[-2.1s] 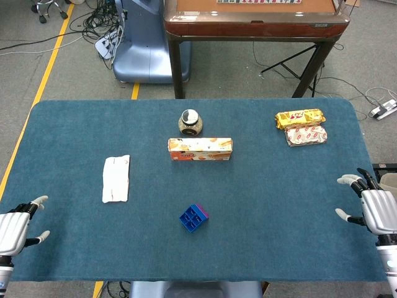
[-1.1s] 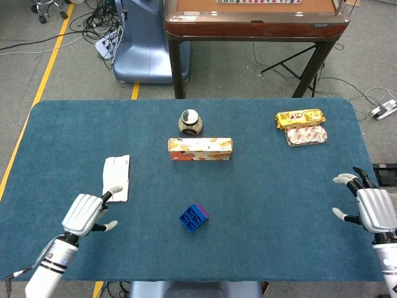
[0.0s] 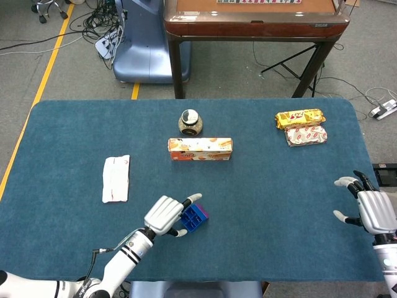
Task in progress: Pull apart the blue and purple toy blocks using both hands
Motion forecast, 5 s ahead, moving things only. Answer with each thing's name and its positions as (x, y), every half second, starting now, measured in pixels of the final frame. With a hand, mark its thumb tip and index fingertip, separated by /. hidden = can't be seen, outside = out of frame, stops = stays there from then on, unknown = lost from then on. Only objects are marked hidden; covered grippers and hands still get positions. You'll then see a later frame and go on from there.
blue toy block: (193, 219) (193, 219) (193, 219) (193, 218) (188, 212) (188, 212) (188, 212) (187, 212) (187, 209) (185, 197) (183, 183)
purple toy block: (201, 212) (201, 212) (201, 212) (202, 212) (200, 214) (200, 214) (200, 214) (199, 214) (199, 211) (198, 197) (196, 181)
left robot hand: (186, 231)/(201, 195) (196, 237)/(213, 201) (200, 233)/(218, 197) (198, 229)/(213, 192) (183, 224)/(197, 189) (186, 226)/(197, 197) (185, 224)/(194, 199) (185, 223)/(191, 200) (184, 221)/(189, 197) (184, 210)/(185, 185) (184, 197)/(181, 171)
right robot hand: (334, 212)/(335, 183) (332, 212)/(333, 183) (332, 212)/(332, 184) (332, 212)/(332, 184) (329, 212)/(329, 183) (329, 212)/(329, 184) (327, 212)/(327, 184) (326, 212)/(326, 184) (320, 207)/(320, 179) (303, 197)/(302, 168) (271, 187)/(267, 157)

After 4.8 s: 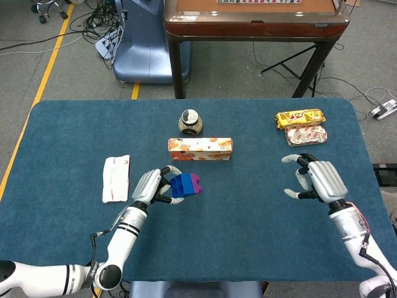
blue toy block: (182, 185) (183, 180) (183, 175) stops
purple toy block: (195, 183) (196, 177) (197, 172) (196, 170) (196, 171) (195, 171) (198, 174) (198, 174) (197, 175) (198, 175) (201, 175)
left robot hand: (183, 199)/(181, 173) (185, 194)/(180, 168) (186, 190)/(178, 164) (186, 187)/(177, 161) (185, 187)/(177, 161) (185, 188)/(176, 162) (187, 191)/(179, 165) (186, 191)/(178, 165) (185, 191)/(177, 165) (184, 190)/(177, 164) (183, 188)/(176, 163)
right robot hand: (285, 191)/(282, 160) (250, 182)/(243, 152) (225, 181)/(215, 148) (214, 180)/(204, 142) (208, 178)/(200, 136) (203, 181)/(195, 138) (200, 184)/(192, 142) (198, 185)/(191, 155) (198, 185)/(191, 163) (199, 185)/(192, 162) (203, 185)/(197, 162)

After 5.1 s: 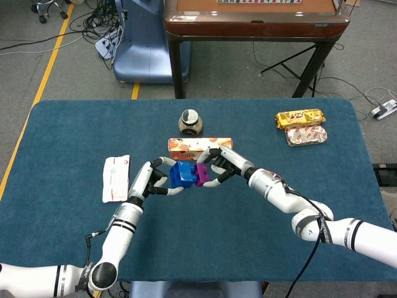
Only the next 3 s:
blue toy block: (183, 174) (176, 178) (170, 197) (171, 202) stops
purple toy block: (202, 175) (213, 179) (227, 181) (228, 184) stops
left robot hand: (182, 188)/(176, 163) (175, 191)/(169, 168) (169, 209)/(168, 186) (153, 208)/(152, 170) (108, 202)/(105, 162) (62, 206)/(59, 171) (46, 215)/(43, 181)
right robot hand: (204, 184)/(198, 162) (216, 188)/(210, 166) (230, 191)/(222, 171) (246, 185)/(236, 147) (289, 186)/(283, 143) (327, 199)/(330, 153) (347, 208)/(355, 161)

